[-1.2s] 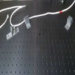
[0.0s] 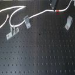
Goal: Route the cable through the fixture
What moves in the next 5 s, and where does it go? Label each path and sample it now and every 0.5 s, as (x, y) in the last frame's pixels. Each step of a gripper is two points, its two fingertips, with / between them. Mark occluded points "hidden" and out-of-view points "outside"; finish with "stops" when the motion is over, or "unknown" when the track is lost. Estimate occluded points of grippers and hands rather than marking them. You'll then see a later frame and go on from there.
white cable with red tape: (31, 17) (31, 17) (31, 16) (32, 15) stops
robot gripper: (74, 6)/(74, 6) (74, 9)/(74, 9) (71, 10)/(72, 9) (66, 11)/(68, 11) (67, 11)/(68, 10) (67, 12)/(68, 11) (66, 13)/(67, 12) (64, 14)/(65, 13) (64, 14)/(66, 13) (65, 14)/(67, 14) (65, 14)/(67, 14)

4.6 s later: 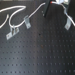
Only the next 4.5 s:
robot gripper: (65, 14)/(67, 14) (65, 14)/(67, 14) (64, 14)/(66, 14) (63, 15)/(64, 14) (61, 14)/(62, 14) (60, 14)/(61, 13) (59, 14)/(61, 14) (58, 15)/(60, 14) (57, 16)/(59, 15) (57, 16)/(58, 16)

